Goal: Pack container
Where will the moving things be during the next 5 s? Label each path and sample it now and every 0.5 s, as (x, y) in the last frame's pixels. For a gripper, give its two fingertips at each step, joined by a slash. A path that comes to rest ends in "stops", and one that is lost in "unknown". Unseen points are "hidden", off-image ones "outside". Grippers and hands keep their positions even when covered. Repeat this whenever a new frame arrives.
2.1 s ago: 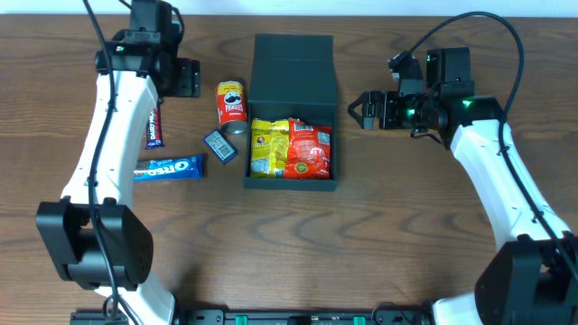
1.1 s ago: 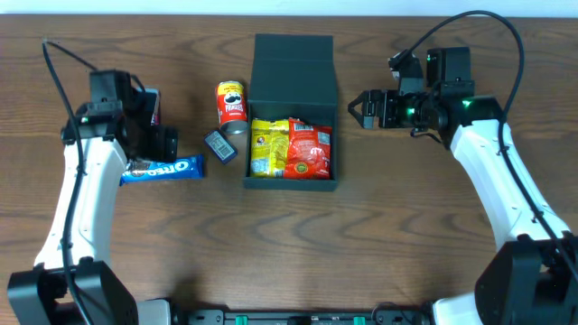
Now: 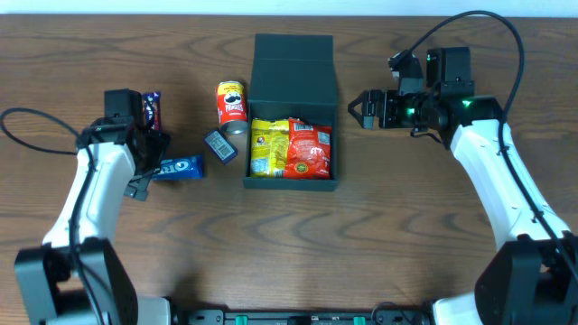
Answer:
blue Oreo pack: (161, 169) (161, 169) (160, 172) (161, 166) (185, 132) (266, 113) (266, 133) (264, 140) stops
robot's left gripper: (140, 185)/(157, 147) (149, 189)/(162, 152) (154, 182)/(162, 162) (155, 177)/(162, 164) (171, 117)/(185, 109) (267, 117)/(281, 124) (265, 129)/(279, 133) (260, 134)/(275, 137) (257, 127)/(279, 131) (226, 95)/(256, 98) (206, 92)/(238, 90)
robot's right gripper: (351, 107)/(387, 108) (352, 110)/(388, 112) (354, 111)/(391, 112) (354, 111)/(391, 112) (381, 106)/(418, 114) (397, 108)/(433, 121) (395, 113)/(431, 127) stops

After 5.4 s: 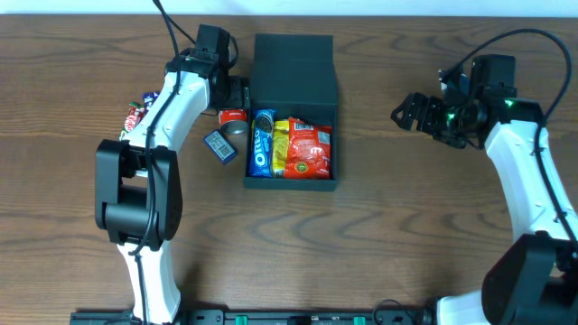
red Pringles can: (232, 107) (232, 107) (232, 107) (228, 107) (228, 91) (231, 79) (248, 75) (259, 90) (301, 135) (309, 135) (318, 140)
robot's left gripper: (211, 99)/(245, 97) (213, 105)/(247, 103) (214, 104)/(247, 102) (216, 112)/(247, 110) (219, 112)/(244, 111) (214, 79)/(241, 79) (239, 82)/(267, 83) (249, 99)/(278, 101) (288, 134)/(315, 143) (298, 136)/(324, 141) (315, 143)/(341, 146)

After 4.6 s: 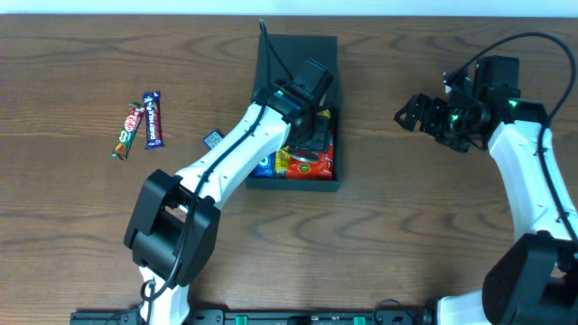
red Pringles can: (311, 135) (320, 141) (324, 147) (320, 149) (319, 149) (319, 149) (318, 149) (317, 150) (316, 151) stops
robot's left gripper: (301, 137)/(327, 141) (315, 146)/(342, 148) (314, 150)/(346, 150) (309, 150)/(349, 151) (299, 127)/(341, 130) (324, 112)/(324, 112) (327, 147)/(328, 148) (332, 151)/(333, 151) (336, 157)/(336, 157) (335, 129)/(335, 129) (277, 122)/(278, 123)

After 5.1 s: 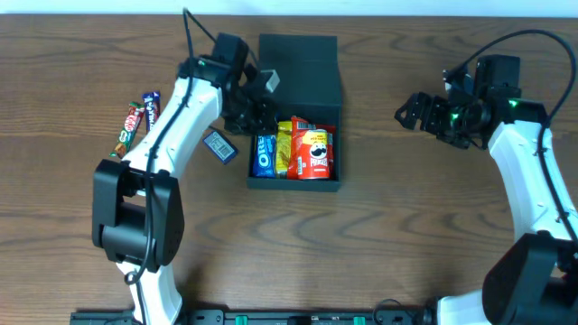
robot's left gripper: (278, 130)/(279, 130) (298, 145)/(298, 145) (307, 149)/(307, 149) (308, 152)/(309, 152) (307, 134)/(307, 134) (327, 120)/(328, 120) (334, 134)/(334, 134) (336, 138)/(337, 138) (337, 138)/(338, 138) (306, 100)/(306, 100) (164, 80)/(165, 79)

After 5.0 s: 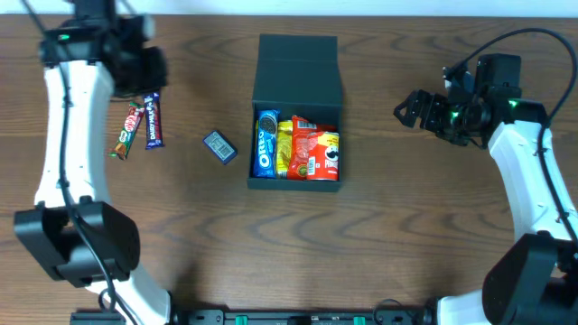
purple Dairy Milk bar: (153, 120) (153, 120) (153, 120) (153, 120) (153, 120) (155, 119) (156, 119) (156, 119) (165, 113) (223, 90) (277, 116)
robot's left gripper: (164, 80)/(165, 79) (121, 113)/(137, 112) (124, 129)/(153, 128) (128, 129)/(155, 125) (144, 123)/(166, 118) (150, 120)/(169, 116) (151, 121)/(165, 117) (151, 123)/(160, 120) (154, 116)/(160, 114) (230, 98)/(235, 98) (277, 124)/(281, 124)
robot's right gripper: (397, 111)/(432, 125) (397, 110)/(432, 124) (397, 110)/(432, 124) (397, 110)/(432, 124) (397, 110)/(432, 124) (398, 109)/(433, 123) (398, 109)/(433, 123) (398, 109)/(433, 123) (398, 109)/(433, 123) (414, 102)/(448, 120) (429, 96)/(462, 114)

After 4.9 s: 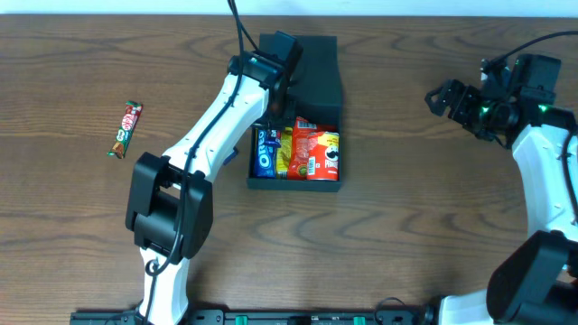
purple Dairy Milk bar: (275, 112) (283, 133) (284, 137) stops
red and green KitKat bar: (126, 130) (126, 130) (126, 130) (126, 130) (126, 130) (126, 130) (126, 130) (126, 130) (128, 130) (163, 117) (206, 100)
robot's left gripper: (276, 120)/(280, 121) (282, 130)/(289, 130) (274, 130)/(292, 131) (156, 96)/(182, 95) (102, 133)/(144, 133) (107, 125)/(146, 132) (104, 126)/(143, 133) (117, 130)/(139, 134) (123, 131)/(131, 132) (123, 132)/(130, 132) (154, 91)/(161, 90)

